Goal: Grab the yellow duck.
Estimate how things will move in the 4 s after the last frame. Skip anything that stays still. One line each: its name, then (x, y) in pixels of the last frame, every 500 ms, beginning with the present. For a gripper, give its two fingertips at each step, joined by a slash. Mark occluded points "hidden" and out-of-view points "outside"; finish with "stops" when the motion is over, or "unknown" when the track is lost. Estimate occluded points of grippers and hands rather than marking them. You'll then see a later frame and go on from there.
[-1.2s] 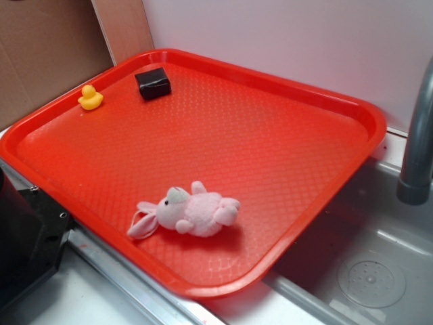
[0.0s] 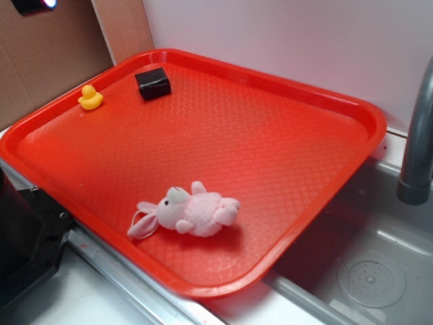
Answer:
yellow rubber duck: (90, 98) (90, 98) (90, 98) (90, 98) (88, 98) (84, 98) (83, 95) (85, 88) (91, 69)
robot's right gripper: (53, 10)/outside (72, 44)/(120, 22) (69, 65)/(113, 48) (55, 81)/(98, 65) (52, 101)/(92, 85) (60, 110)/(98, 91) (65, 108)/(90, 95) (65, 108)/(90, 99) (83, 73)/(113, 66)

